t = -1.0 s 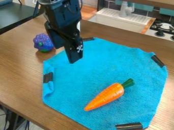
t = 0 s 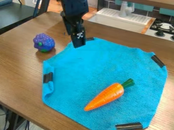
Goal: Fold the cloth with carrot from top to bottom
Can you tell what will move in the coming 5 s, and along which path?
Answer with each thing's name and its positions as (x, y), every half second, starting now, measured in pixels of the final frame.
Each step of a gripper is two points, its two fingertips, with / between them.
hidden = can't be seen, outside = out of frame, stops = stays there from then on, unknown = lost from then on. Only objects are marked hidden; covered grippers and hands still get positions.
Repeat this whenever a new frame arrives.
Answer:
blue cloth with black tape: (104, 83) (104, 83) (104, 83) (104, 83) (104, 83) (104, 83) (104, 83) (104, 81) (104, 79) (105, 85) (106, 90)
black robot gripper: (70, 34)/(80, 46) (75, 32)/(85, 44) (81, 30)/(90, 42) (82, 31)/(91, 43) (81, 30)/(89, 42) (81, 36)/(87, 43) (83, 40)/(85, 42) (85, 36)/(87, 38) (89, 30)/(91, 31) (91, 50)/(93, 51) (89, 72)/(92, 73)

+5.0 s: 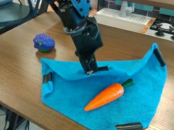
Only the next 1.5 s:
blue cloth with black tape: (106, 90) (105, 93) (105, 96) (105, 97)
black robot gripper: (89, 72)/(92, 73) (92, 93)/(94, 93) (91, 109)/(94, 109) (84, 115)/(92, 121)

